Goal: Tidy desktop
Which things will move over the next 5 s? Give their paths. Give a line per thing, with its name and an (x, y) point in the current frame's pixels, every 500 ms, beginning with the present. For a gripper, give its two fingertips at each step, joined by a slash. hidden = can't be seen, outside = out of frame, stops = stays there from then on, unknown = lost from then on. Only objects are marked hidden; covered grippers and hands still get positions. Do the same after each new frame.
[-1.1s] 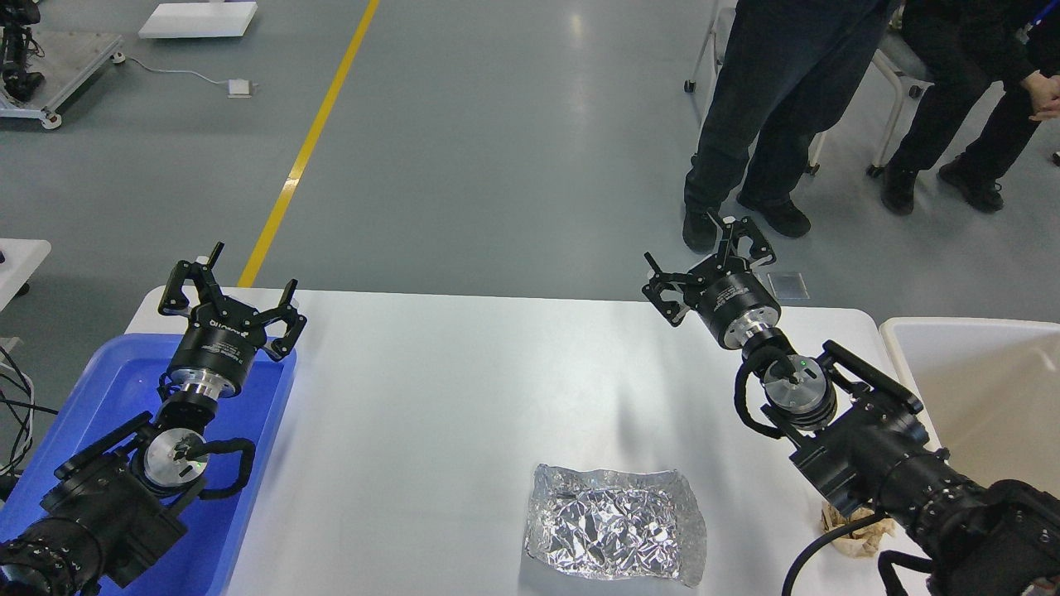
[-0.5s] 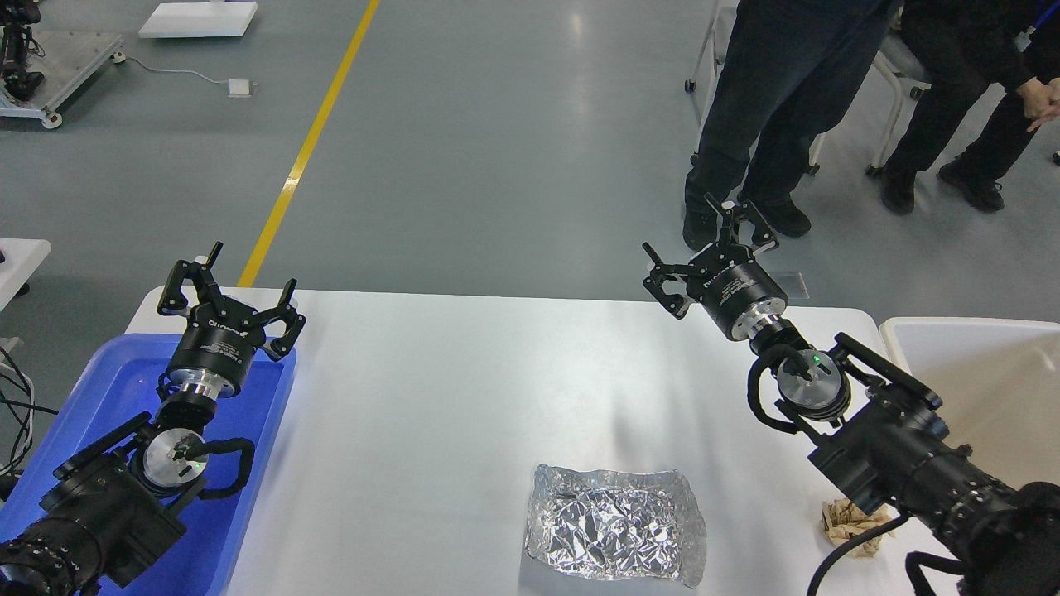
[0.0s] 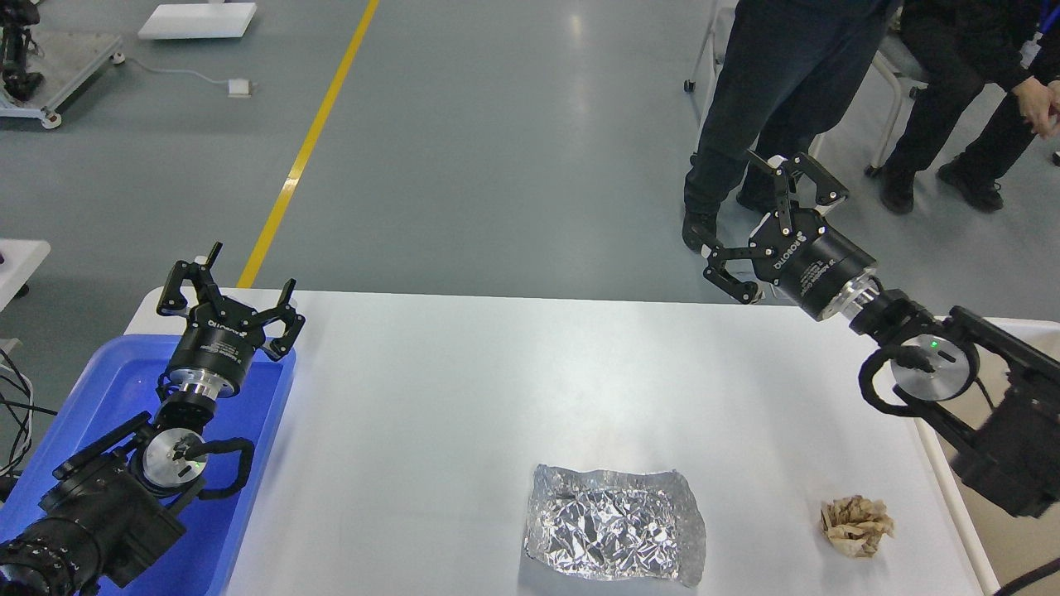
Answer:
crinkled aluminum foil tray: (614, 525) (614, 525) (614, 525) (614, 525) (612, 526) (605, 529) (600, 530) (616, 508) (660, 445) (741, 377) (867, 325)
robot's right gripper: (757, 147)/(705, 213) (706, 233)/(695, 300) (665, 422)/(695, 435) (666, 461)/(702, 461) (654, 488)/(686, 487) (646, 491)/(671, 489) (661, 490)/(661, 490) (664, 487)/(664, 487) (702, 415)/(702, 415) (790, 347)/(790, 347) (966, 299)/(966, 299)

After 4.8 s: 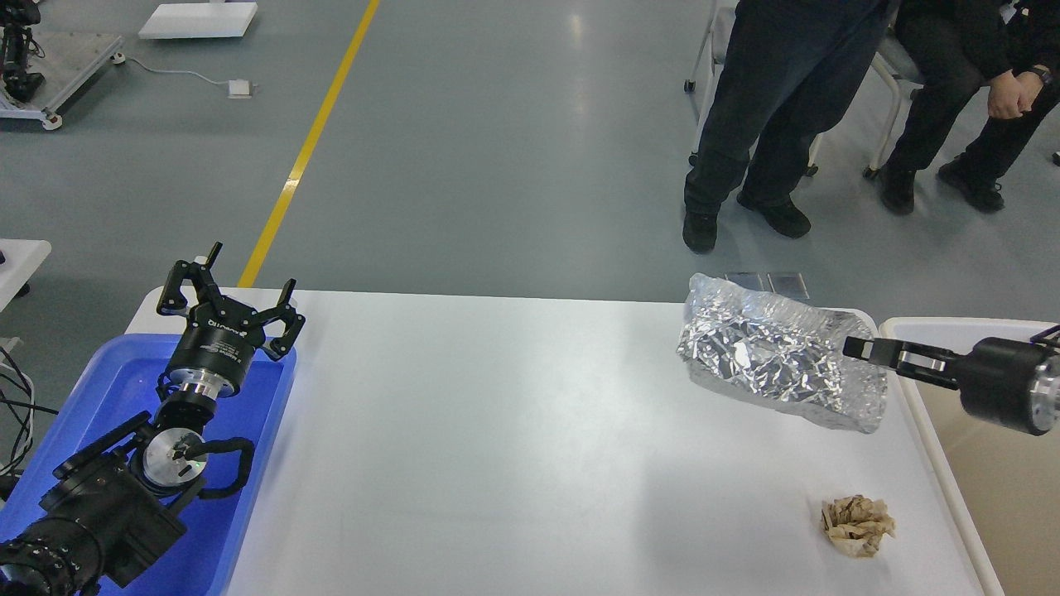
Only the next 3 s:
crinkled aluminum foil tray: (782, 353) (1027, 274) (1058, 331) (1047, 417) (1014, 442) hidden hidden
robot's right gripper: (892, 315)/(892, 315) outside outside outside outside outside (1037, 211)/(966, 259)

